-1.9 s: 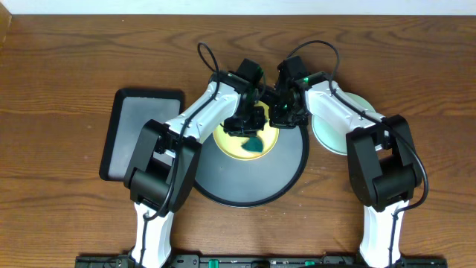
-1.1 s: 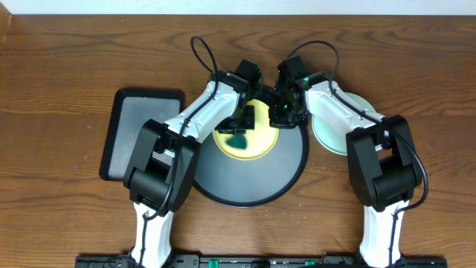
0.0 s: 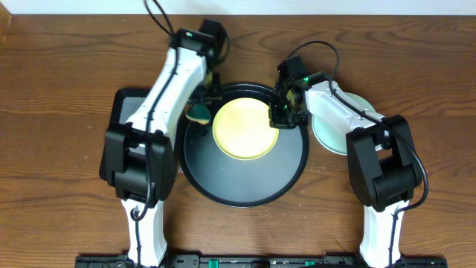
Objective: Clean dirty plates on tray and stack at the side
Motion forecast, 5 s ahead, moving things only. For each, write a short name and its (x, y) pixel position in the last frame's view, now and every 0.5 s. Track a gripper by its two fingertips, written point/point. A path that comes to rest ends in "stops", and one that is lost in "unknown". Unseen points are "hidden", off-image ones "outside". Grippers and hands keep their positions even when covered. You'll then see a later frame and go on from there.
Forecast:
yellow plate: (245, 129) (254, 121) (262, 112) (272, 100) (281, 88) (285, 91) (320, 94) (353, 106) (345, 122) stops
green and yellow sponge: (199, 109) (192, 104) (186, 100) (186, 100) (186, 100) (186, 100) (186, 100) (186, 100) (176, 107) (157, 121) (153, 138)
robot's left gripper: (199, 103)/(201, 103) (183, 93)/(185, 93) (184, 93)/(185, 93) (184, 93)/(186, 93) (184, 93)/(186, 93) (184, 93)/(186, 93) (184, 93)/(186, 93) (184, 93)/(186, 93) (178, 98)/(180, 98) (157, 116)/(159, 116) (140, 130)/(162, 127)
robot's right gripper: (276, 126)/(276, 126) (279, 127)/(279, 127) (296, 104)/(296, 104) (309, 97)/(309, 97) (311, 84)/(311, 84) (310, 84)/(310, 84) (355, 86)/(355, 86) (394, 119)/(394, 119) (368, 122)/(380, 127) (346, 105)/(363, 109) (345, 109)/(361, 113)

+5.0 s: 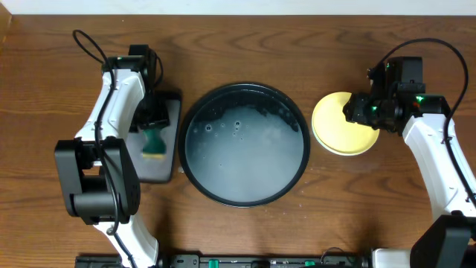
robot's left gripper: (141, 130)/(161, 127) (123, 102)/(153, 95) (102, 90)/(136, 79) (102, 91)/(136, 79) (102, 91)/(137, 79) (102, 91)/(136, 79) (102, 91)/(136, 79) (101, 91)/(136, 79) (95, 97)/(129, 84) (116, 146)/(148, 141) (120, 152)/(151, 149)
robot's right gripper: (345, 108)/(362, 112) (355, 101)/(374, 105) (393, 58)/(431, 72) (406, 75)/(440, 90) (398, 125)/(427, 139) (368, 144)/(402, 150) (361, 149)/(395, 156) stops

